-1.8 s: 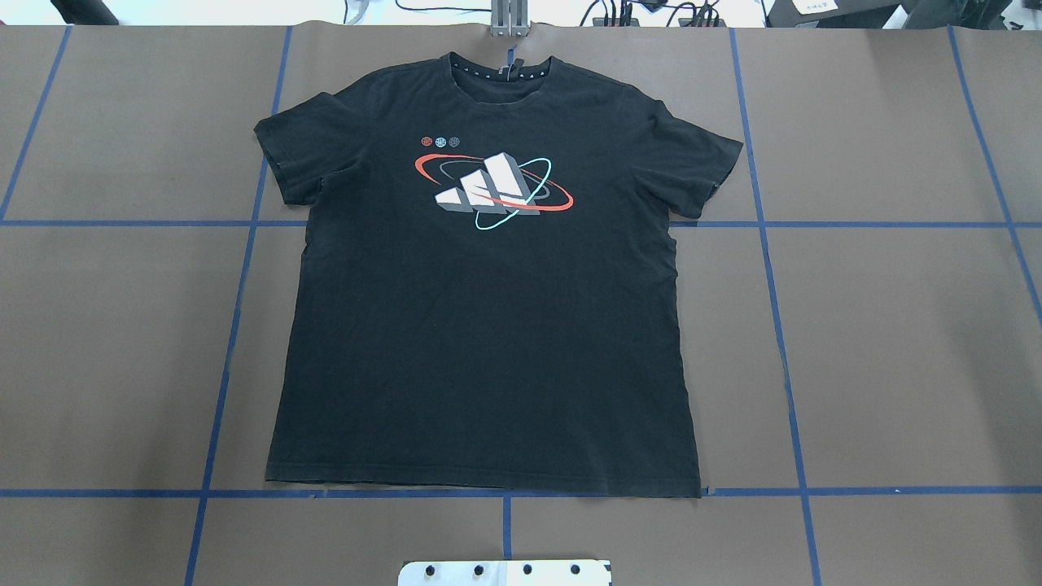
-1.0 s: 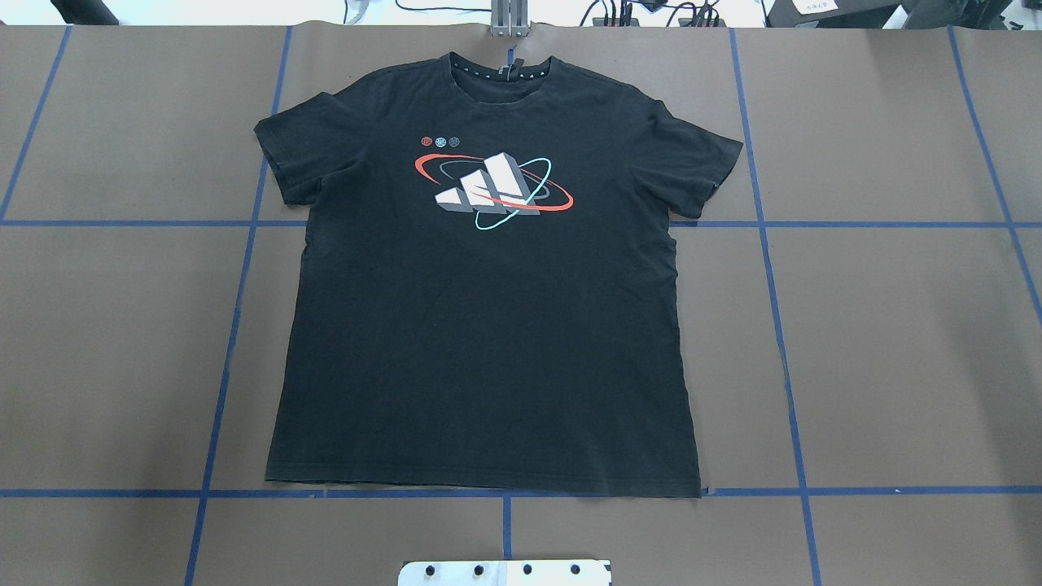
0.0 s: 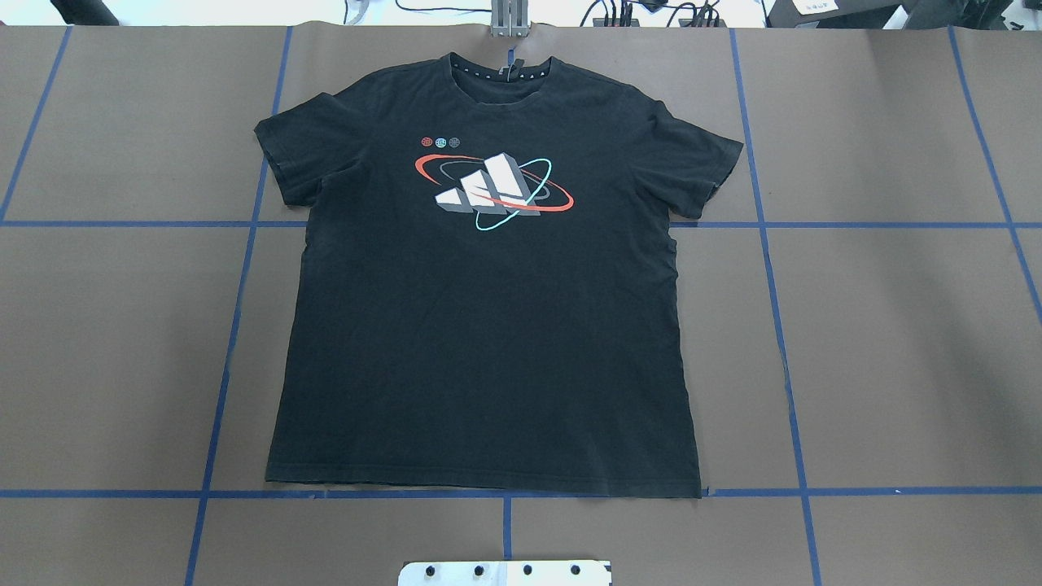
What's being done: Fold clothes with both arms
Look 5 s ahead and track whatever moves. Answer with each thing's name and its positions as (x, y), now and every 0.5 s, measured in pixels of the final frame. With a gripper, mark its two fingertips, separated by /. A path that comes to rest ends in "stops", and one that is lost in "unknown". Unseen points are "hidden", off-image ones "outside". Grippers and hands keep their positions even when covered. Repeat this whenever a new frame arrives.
robot's left gripper: outside outside outside/(2, 89) outside/(5, 91) outside/(10, 95) stops
robot's right gripper: (1016, 148)/outside (814, 121)/(873, 110) (732, 126)/(785, 120) (711, 140)/(756, 135) (713, 145)/(749, 140) (717, 144)/(742, 141) (725, 141)/(726, 141) (704, 123)/(705, 123) (618, 117)/(618, 117) (580, 130)/(580, 130) (564, 142)/(566, 142)

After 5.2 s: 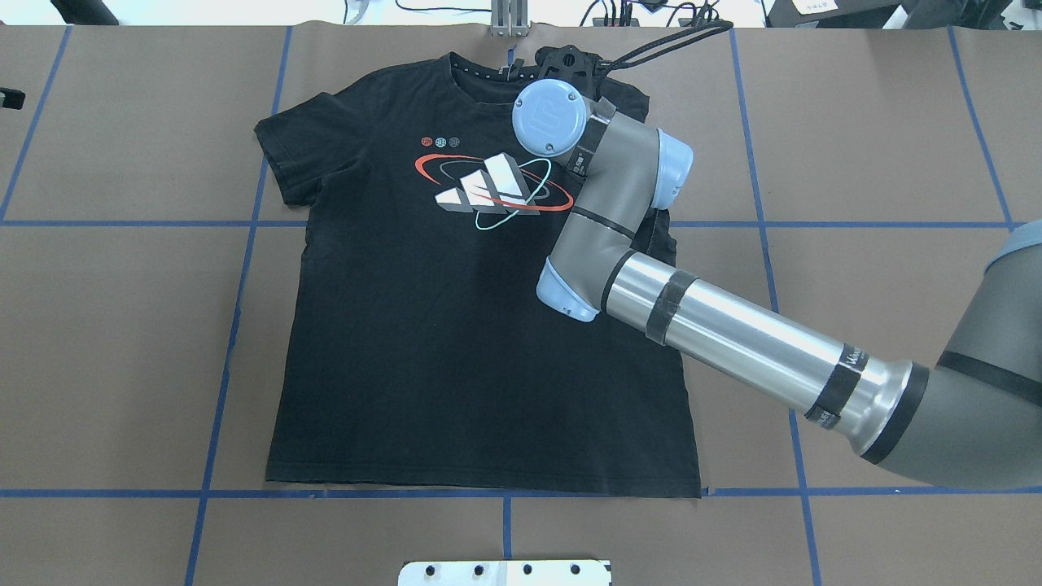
robot's left gripper: outside/(22, 98) (76, 40)/(128, 64) (178, 63)/(231, 74) (225, 98)/(274, 103) (241, 113)/(278, 116) (255, 123)/(281, 125) (263, 125)/(270, 126) (277, 112)/(278, 112) (306, 94)/(306, 94) (376, 106)/(377, 106) (405, 104)/(406, 104)
robot's right gripper: (557, 136)/(571, 138) (554, 101)/(612, 107) (656, 102)/(719, 101) (733, 120)/(797, 112) stops

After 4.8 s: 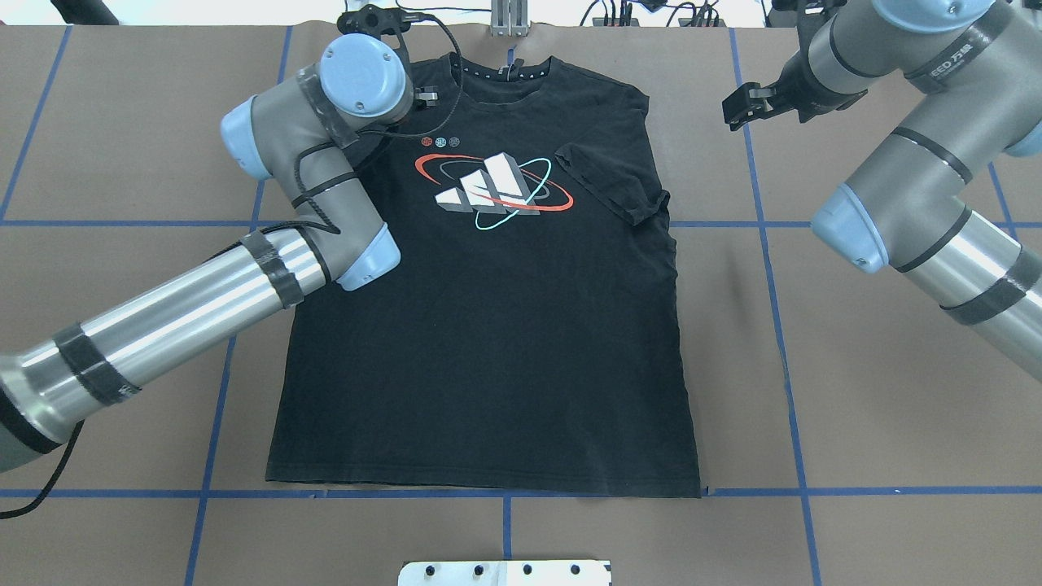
robot's left gripper: (401, 107)/(401, 107) (401, 103)/(401, 103) (381, 97)/(412, 99) (327, 128)/(386, 138) (277, 199)/(336, 212) (238, 330)/(297, 343) (242, 429)/(303, 433) (249, 451)/(297, 451) (266, 464)/(295, 464) (270, 471)/(295, 471) (270, 471)/(287, 471)
robot's right gripper: (733, 125)/(796, 117) (732, 128)/(795, 120) (728, 127)/(791, 120) (701, 149)/(766, 147) (703, 271)/(771, 273) (709, 395)/(780, 397) (708, 429)/(780, 430) stops

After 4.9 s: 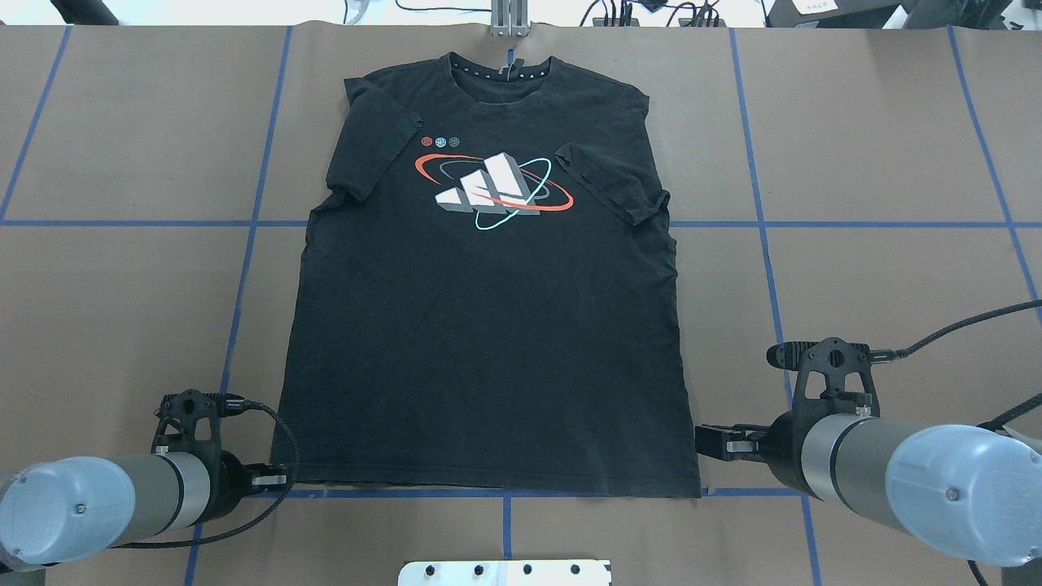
robot's left gripper: (270, 471)/(288, 471) (276, 471)/(276, 471) (278, 471)/(278, 471) (282, 469)/(282, 469) (283, 459)/(283, 459) stops
robot's right gripper: (706, 433)/(778, 434) (705, 432)/(778, 433) (712, 442)/(784, 442) (695, 480)/(765, 483) (669, 498)/(732, 501) (675, 499)/(715, 500) (682, 497)/(715, 498) (681, 490)/(710, 491) (684, 489)/(709, 489) (689, 488)/(703, 488) (699, 470)/(700, 470)

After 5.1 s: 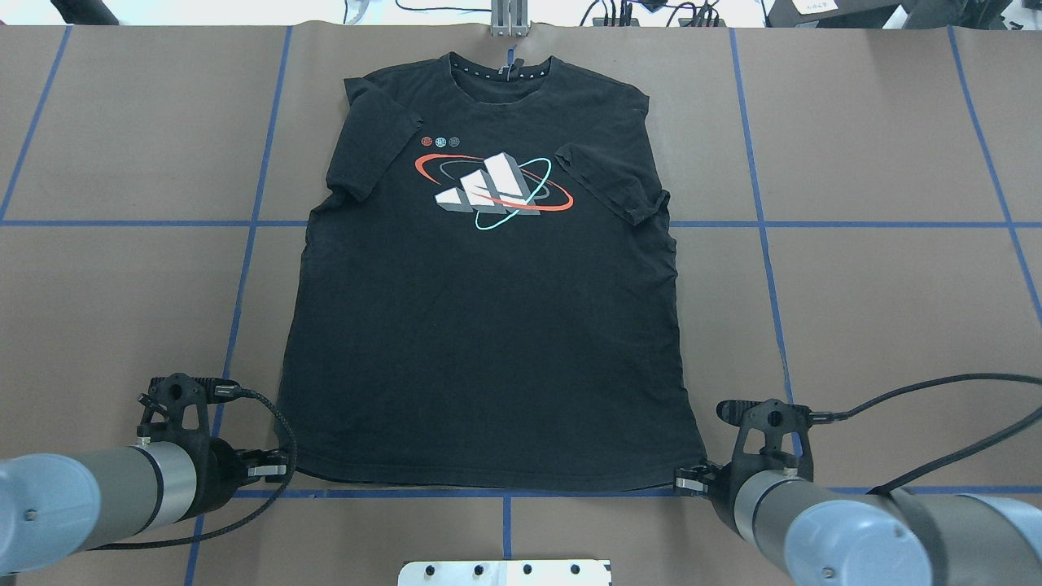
black printed T-shirt: (490, 286) (502, 364) (507, 382) (510, 355) (511, 305) (510, 284) (508, 277) stops
robot's left gripper: (284, 456)/(284, 456) (252, 522)/(252, 522) (239, 559)/(239, 559) (288, 431)/(288, 431) (298, 266)/(299, 266) (306, 173)/(306, 173) (322, 148)/(322, 148) (328, 156)/(328, 156) (325, 165)/(326, 165) (323, 156)/(349, 157) (290, 183)/(348, 191)
robot's right gripper: (702, 469)/(703, 469) (745, 564)/(746, 564) outside (747, 440)/(748, 440) (731, 321)/(732, 321) (726, 232)/(727, 232) (703, 188)/(704, 188) (702, 191)/(703, 192) (701, 199)/(702, 199) (688, 189)/(706, 193) (670, 175)/(732, 184)

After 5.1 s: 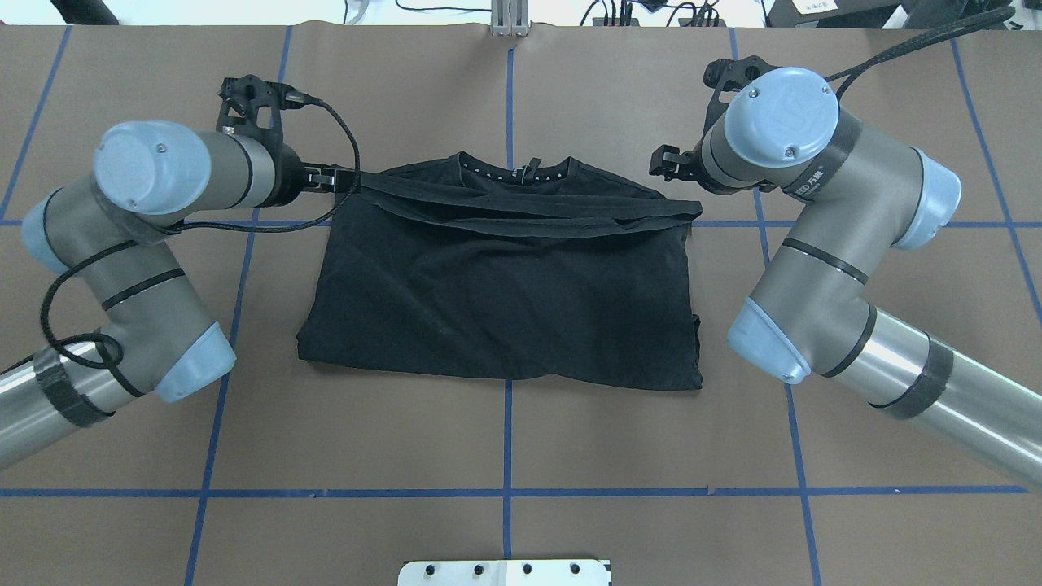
black printed T-shirt: (503, 273) (503, 273) (503, 273) (503, 273) (503, 273) (484, 271) (452, 264) (423, 242) (396, 221) stops
robot's left gripper: (284, 193)/(341, 202) (270, 282)/(323, 295) (290, 341)/(339, 352) (307, 351)/(336, 358) (317, 354)/(317, 354) (276, 317)/(276, 317) (223, 198)/(223, 198) (243, 100)/(243, 100) (233, 76)/(243, 81) (190, 74)/(238, 97) (183, 77)/(235, 102)
robot's right gripper: (669, 176)/(733, 185) (665, 179)/(730, 188) (663, 181)/(727, 189) (662, 182)/(726, 190) (660, 184)/(724, 192) (651, 195)/(715, 202) (639, 205)/(703, 212) (631, 210)/(695, 217) (617, 212)/(680, 220) (539, 208)/(597, 225) (513, 240)/(552, 254)

